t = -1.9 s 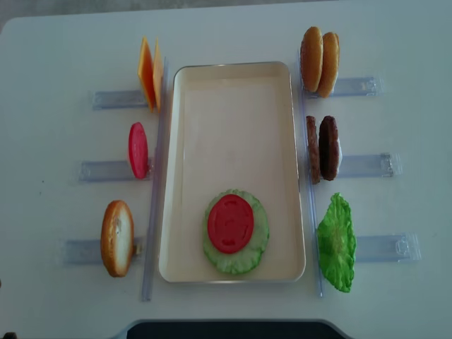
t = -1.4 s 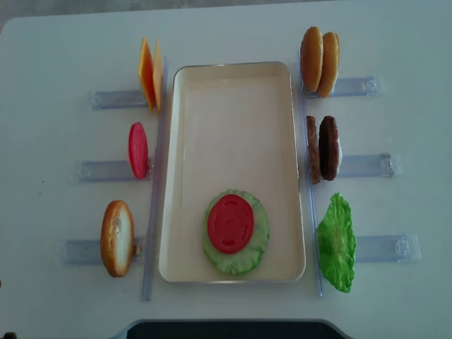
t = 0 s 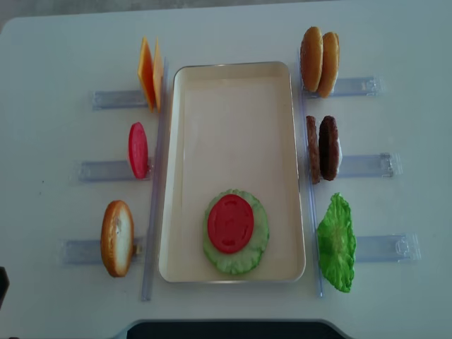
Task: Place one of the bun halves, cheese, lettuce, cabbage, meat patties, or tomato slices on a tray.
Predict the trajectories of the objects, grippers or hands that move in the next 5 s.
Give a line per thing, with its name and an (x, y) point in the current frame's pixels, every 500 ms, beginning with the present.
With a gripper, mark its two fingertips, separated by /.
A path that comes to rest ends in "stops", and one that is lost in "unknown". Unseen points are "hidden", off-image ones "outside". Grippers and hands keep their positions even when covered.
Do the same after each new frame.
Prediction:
left gripper: (3, 267)/(7, 281) (15, 267)/(19, 281) (24, 267)/(29, 280) stops
right gripper: outside outside outside outside outside outside outside outside (290, 129)/(343, 114) (284, 134)/(334, 118) (277, 143)/(326, 128)

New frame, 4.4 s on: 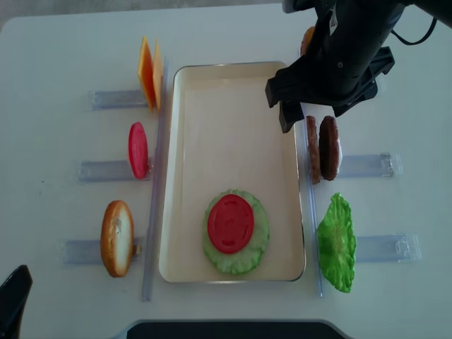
right gripper: (285, 131)/(337, 116) (279, 141)/(328, 125) (273, 150)/(320, 135) (274, 153)/(319, 137) (276, 159)/(321, 139) (281, 158)/(324, 137) (286, 155)/(327, 131) (287, 157)/(328, 134) (277, 159)/(319, 139) (282, 155)/(324, 135) (279, 143)/(321, 123)

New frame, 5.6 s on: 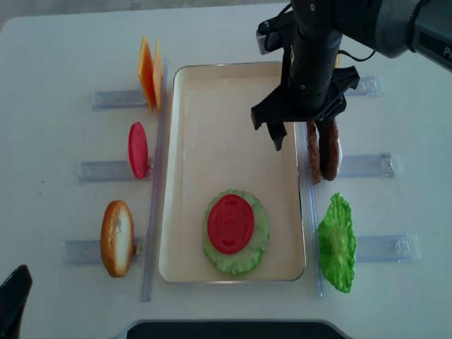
brown meat patty: (313, 150) (313, 150) (313, 150) (313, 150) (313, 150) (313, 150) (313, 150) (313, 150) (314, 150) (315, 148) (308, 133)
right gripper: (278, 150)/(323, 135) (279, 149)/(324, 135) (283, 145)/(327, 131) (283, 152)/(327, 138) (289, 168)/(330, 154) (293, 165)/(328, 154) (292, 158)/(327, 149) (294, 151)/(325, 144) (302, 147)/(322, 141) (305, 141)/(319, 137) (299, 126)/(312, 122)

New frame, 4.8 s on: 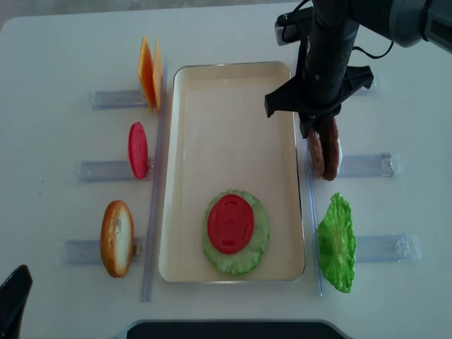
brown meat patty: (315, 145) (300, 121) (297, 121) (316, 153) (327, 168) (332, 184) (248, 172) (237, 155) (224, 189) (217, 202) (223, 210)
right gripper: (304, 137)/(318, 133) (293, 113)/(306, 109) (292, 114)/(306, 109) (310, 146)/(325, 140) (322, 161)/(336, 156) (328, 177)/(342, 173) (250, 166)/(258, 169) (241, 147)/(249, 151) (227, 178)/(234, 182) (222, 191)/(229, 196) (227, 201)/(234, 205)

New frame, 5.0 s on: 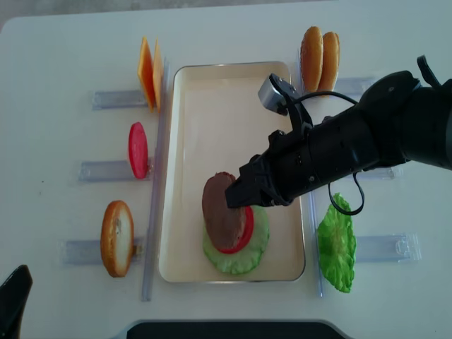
brown meat patty: (224, 210) (226, 207) (221, 216) (220, 222) (220, 224) (221, 226) (222, 227) (223, 227) (226, 228) stops
right gripper: (227, 201)/(234, 206) (231, 195)/(237, 200) (226, 204)/(233, 209) (225, 210)/(232, 215) (226, 212)/(233, 217) (226, 213)/(233, 218) (227, 214)/(233, 219) (224, 213)/(236, 221) (221, 214)/(239, 225) (223, 212)/(241, 221) (227, 203)/(245, 210)

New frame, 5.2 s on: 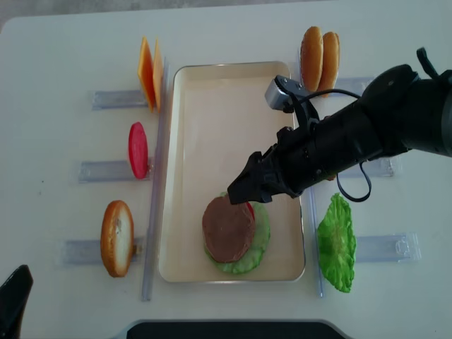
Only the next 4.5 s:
right gripper: (230, 198)/(247, 203) (255, 140)/(275, 140) (294, 67)/(334, 52) (363, 38)/(395, 19) (440, 25)/(451, 7) outside outside outside outside outside

